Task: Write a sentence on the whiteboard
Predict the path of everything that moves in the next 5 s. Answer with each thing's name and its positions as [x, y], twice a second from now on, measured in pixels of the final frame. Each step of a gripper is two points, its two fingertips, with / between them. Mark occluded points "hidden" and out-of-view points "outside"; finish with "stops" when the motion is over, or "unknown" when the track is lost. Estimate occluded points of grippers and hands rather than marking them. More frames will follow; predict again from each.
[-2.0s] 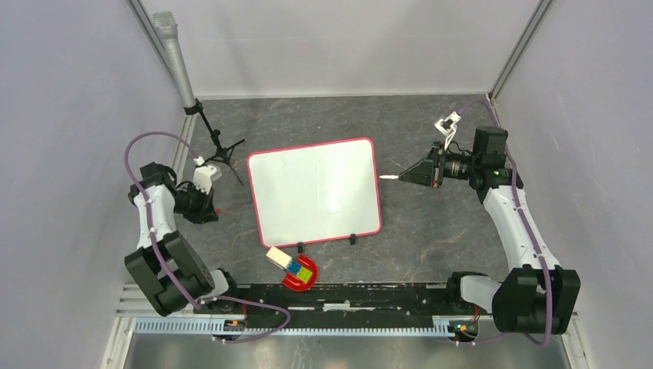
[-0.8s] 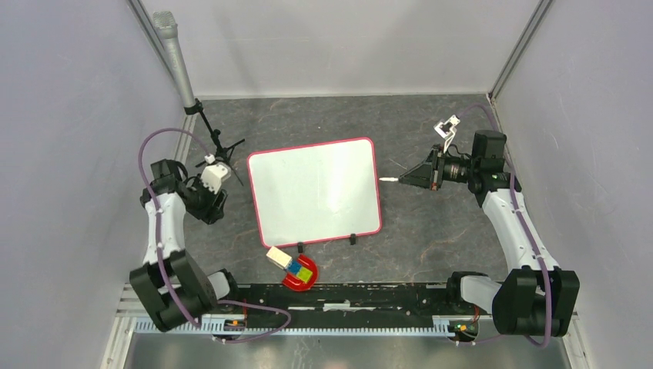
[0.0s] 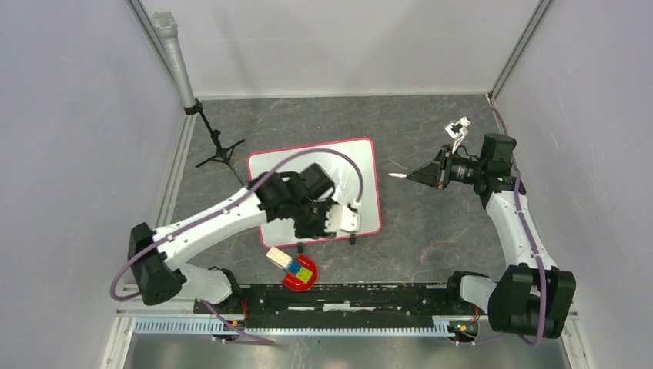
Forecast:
red-framed whiteboard: [315, 193] [315, 193] [315, 193] [315, 192] [315, 192] [322, 193] [328, 194] [336, 196] stops
white marker with red tip: [407, 176] [423, 175] [435, 177] [438, 181] [441, 186] [442, 186] [443, 186] [445, 185] [448, 169] [437, 137] [378, 130]
robot's left gripper: [319, 224]/[317, 237] [342, 253]/[341, 256] [355, 247]/[354, 250] [376, 236]/[373, 243] [370, 233]/[358, 244] [360, 236]/[352, 240] [369, 234]/[365, 236] [384, 241]/[380, 242] [407, 244]/[383, 259] [377, 181]/[374, 215] [281, 169]/[302, 193]
robot's right gripper: [408, 175]/[409, 174] [432, 168]/[433, 167] [437, 175]/[437, 174] [444, 178]/[444, 177] [442, 184]/[443, 183] [442, 184]/[443, 184] [443, 184]/[444, 183] [446, 184]/[447, 184] [455, 170]/[456, 169] [442, 135]/[443, 134] [374, 130]/[375, 128]

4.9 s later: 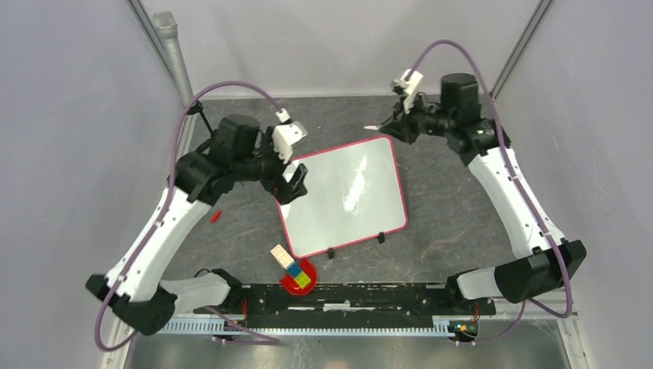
white marker with red tip: [382, 128] [349, 138] [326, 162] [310, 179] [307, 182] [307, 184] [307, 185] [298, 179] [294, 177] [292, 175] [295, 183]
robot's left gripper: [289, 165]/[307, 190] [248, 183]/[274, 195] [250, 185]/[274, 192] [261, 175]/[277, 178] [268, 169]/[281, 170] [274, 171]/[280, 171] stops
robot's right gripper: [382, 126]/[383, 125] [347, 136]/[348, 134] [324, 163]/[325, 161] [304, 178]/[305, 175] [307, 185]/[308, 183] [308, 185]/[308, 183] [305, 186]/[305, 184] [294, 177]/[295, 175] stops

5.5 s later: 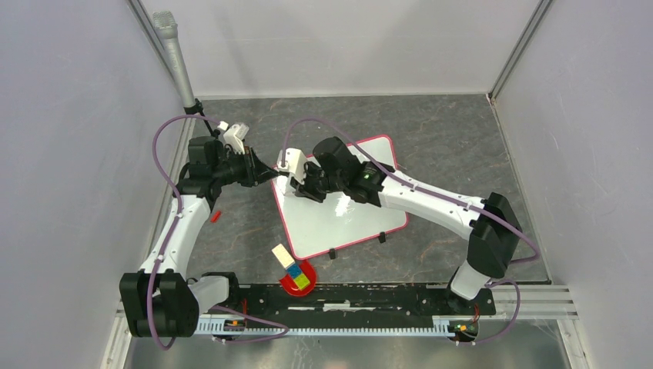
white marker with red tip: [298, 192] [296, 191] [296, 185] [299, 183] [304, 182] [301, 178] [305, 188] [308, 193] [307, 185] stops
robot's right gripper: [297, 191]/[297, 189] [295, 190]/[296, 188] [294, 184]/[295, 182] [302, 183]/[302, 181] [304, 181]/[304, 179] [299, 174]/[300, 172] [305, 188]/[305, 186] [306, 191]/[307, 189] [307, 181]/[308, 179] [306, 182]/[306, 180] [309, 187]/[309, 185]

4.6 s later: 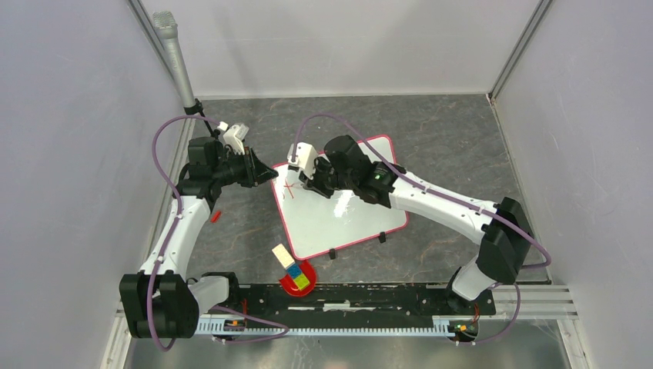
white marker with red tip: [306, 186] [308, 187] [310, 186] [310, 183] [310, 182] [312, 182] [312, 182] [314, 178] [317, 186] [318, 194] [317, 191]
robot's right gripper: [306, 183]/[307, 181] [311, 187]/[311, 185] [312, 184]/[313, 182] [309, 180]/[310, 178] [310, 180]/[310, 178] [312, 180]/[313, 178] [312, 181]/[313, 179] [315, 174]/[316, 172] [316, 179]/[317, 177] [316, 197]/[317, 195] [316, 189]/[317, 187]

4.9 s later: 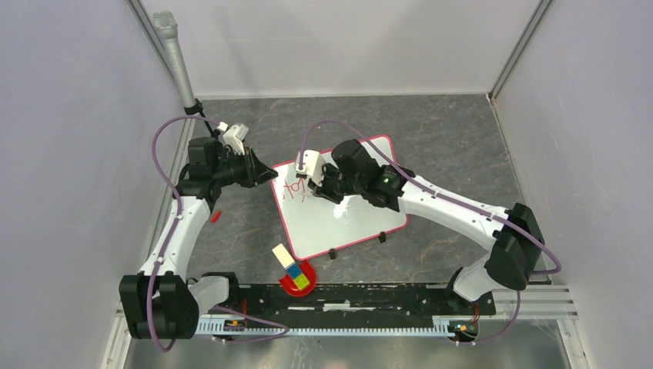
white marker with red tip: [316, 193] [318, 183] [319, 178] [319, 185] [320, 189] [324, 183] [325, 182] [327, 180] [325, 178] [325, 183] [328, 188]
robot's right gripper: [315, 191]/[316, 189] [317, 181]/[318, 179] [319, 176]/[319, 174] [322, 184]/[323, 182] [318, 189]/[318, 187] [322, 181]/[323, 179] [326, 179]/[326, 178] [328, 177]/[329, 176] [325, 174]/[325, 173] [324, 184]/[324, 182] [329, 186]/[330, 184]

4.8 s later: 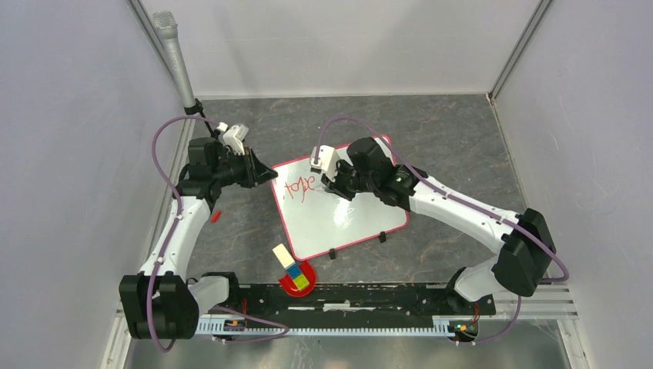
white marker with red tip: [328, 189] [331, 187] [335, 178] [340, 173] [342, 170] [342, 169] [341, 172] [340, 179] stops
robot's right gripper: [328, 186]/[328, 184] [331, 185]/[332, 183] [337, 174]/[338, 172] [340, 171]/[340, 169] [342, 167]/[343, 165] [342, 167]/[343, 165] [339, 168]/[340, 166] [344, 180]/[344, 178] [340, 191]/[340, 189] [337, 183]/[338, 181] [340, 178]/[340, 177]

